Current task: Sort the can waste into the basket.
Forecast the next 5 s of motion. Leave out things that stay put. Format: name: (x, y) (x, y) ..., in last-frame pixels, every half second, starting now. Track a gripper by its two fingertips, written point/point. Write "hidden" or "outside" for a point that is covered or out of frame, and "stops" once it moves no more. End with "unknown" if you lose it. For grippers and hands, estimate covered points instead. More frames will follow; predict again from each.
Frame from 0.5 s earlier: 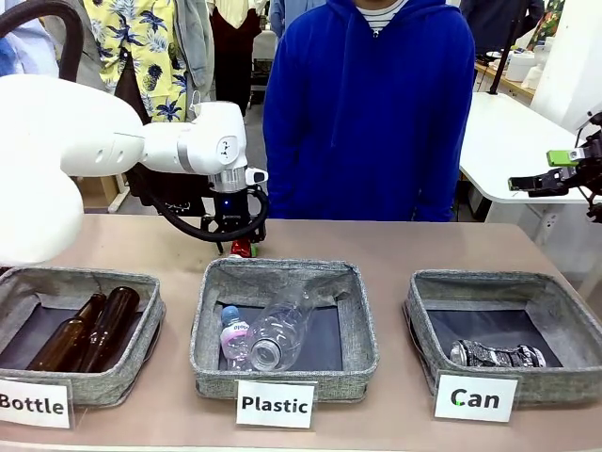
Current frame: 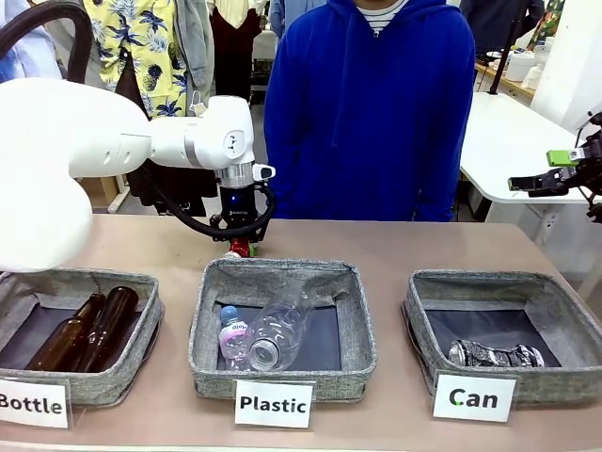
crushed red can: (239, 250) (221, 242) (203, 234) (199, 227) (246, 224) (347, 239) (483, 267) (483, 269) (506, 318) (468, 327) (474, 331)
robot's left gripper: (244, 257)/(243, 257) (239, 257)/(238, 257) (229, 193)/(229, 193) (200, 260)/(200, 260) (224, 255)/(224, 255) (427, 240)/(427, 240) (500, 292)/(500, 292) (500, 300)/(499, 282) (498, 307)/(497, 283) (487, 278)/(486, 254) (425, 223)/(421, 203)
robot's right gripper: (510, 184)/(546, 157) (510, 184)/(546, 157) (510, 184)/(546, 157) (510, 184)/(546, 157) (520, 186)/(552, 161) outside outside outside outside outside (600, 203)/outside

